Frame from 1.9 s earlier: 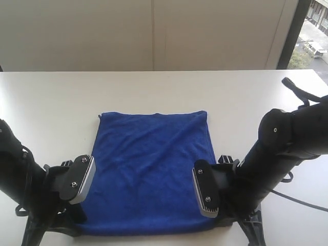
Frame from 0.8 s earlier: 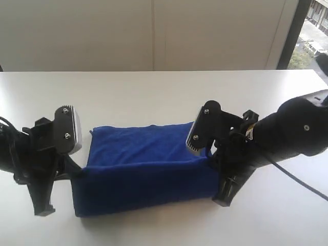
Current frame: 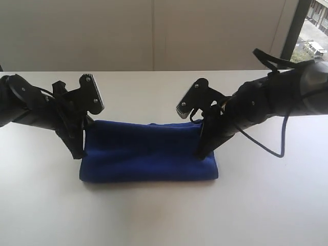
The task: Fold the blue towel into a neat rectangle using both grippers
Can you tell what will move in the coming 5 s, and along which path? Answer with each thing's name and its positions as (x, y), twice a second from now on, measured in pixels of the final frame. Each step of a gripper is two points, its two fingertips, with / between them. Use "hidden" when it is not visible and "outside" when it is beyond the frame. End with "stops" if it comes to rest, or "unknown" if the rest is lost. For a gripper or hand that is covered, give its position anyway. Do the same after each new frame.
blue towel: (149, 152) (149, 148) (149, 147) (149, 147) (149, 147) (149, 147) (145, 149) (139, 151) (134, 151) (133, 151) (128, 147)
robot's left gripper: (92, 123)/(93, 125) (95, 124)/(96, 126) (97, 127)/(98, 129) (92, 122)/(98, 134) (71, 77)/(87, 95) (128, 131)/(129, 132) (119, 167)/(120, 168) (100, 156)/(101, 157) (92, 131)/(93, 132) (95, 130)/(96, 131) (92, 127)/(93, 128)
robot's right gripper: (202, 134)/(203, 133) (202, 125)/(202, 124) (199, 130)/(200, 130) (192, 128)/(201, 117) (192, 104)/(203, 89) (195, 152)/(195, 151) (185, 166)/(185, 166) (197, 159)/(198, 159) (180, 125)/(180, 125) (176, 125)/(176, 125) (186, 127)/(186, 127)

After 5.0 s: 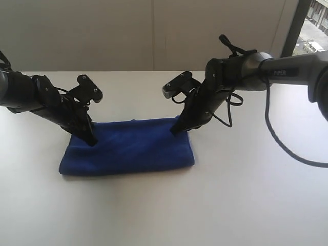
blue towel: (128, 147) (128, 147) (131, 146) (138, 146) (147, 144) stops
robot's left gripper: (92, 127)/(93, 128) (92, 86)/(94, 87) (32, 49)/(34, 49) outside outside outside outside outside outside outside outside
robot's right gripper: (186, 127)/(186, 127) (181, 105)/(181, 105) (147, 136)/(147, 136) (161, 139)/(161, 139) (168, 133)/(168, 133) (256, 80)/(256, 80) (281, 200)/(281, 199) stops

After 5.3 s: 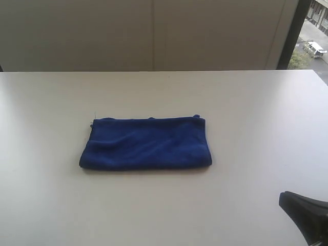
robot's right gripper: (282, 199)/(282, 199) (282, 199)/(282, 199) (282, 199)/(282, 199) (282, 199)/(282, 199) (282, 199)/(282, 199) (282, 199)/(282, 199) outside outside outside outside outside

